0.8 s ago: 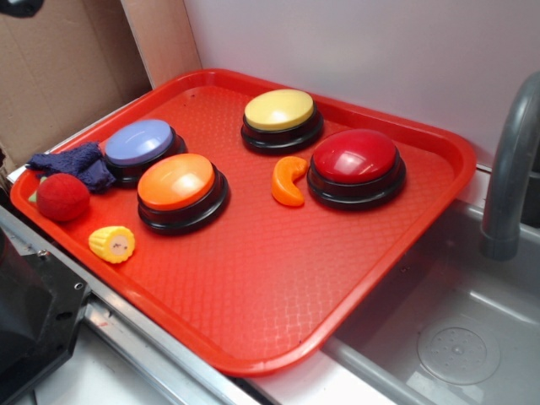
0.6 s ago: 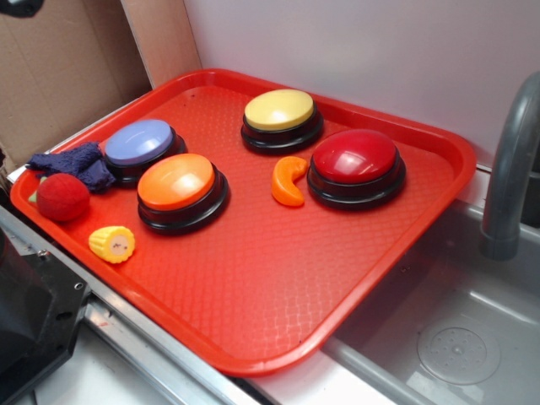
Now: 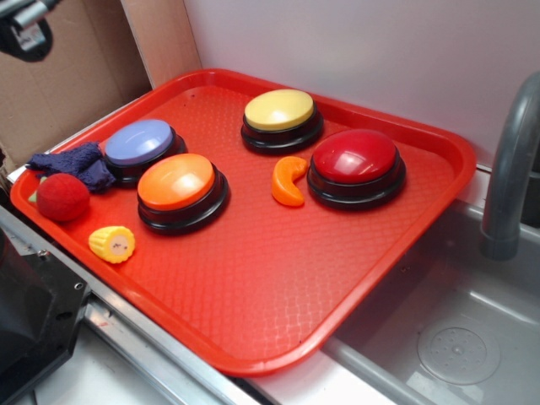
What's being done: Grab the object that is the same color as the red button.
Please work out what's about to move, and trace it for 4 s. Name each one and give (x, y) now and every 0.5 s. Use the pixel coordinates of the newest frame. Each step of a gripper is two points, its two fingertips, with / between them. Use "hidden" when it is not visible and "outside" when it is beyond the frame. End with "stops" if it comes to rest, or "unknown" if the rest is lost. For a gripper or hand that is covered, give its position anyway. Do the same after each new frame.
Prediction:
red plush fruit: (62, 197) (62, 197) (62, 197) (62, 197) (63, 197) (65, 197) (63, 196) (56, 168) (51, 151)
robot's right gripper: outside/(38, 51) (15, 86)/(61, 114) (16, 141)/(65, 166) (30, 167)/(77, 189) (60, 185)/(103, 206) (67, 194)/(108, 215) (66, 198)/(94, 211) (49, 190)/(78, 197) (69, 125)/(100, 132)

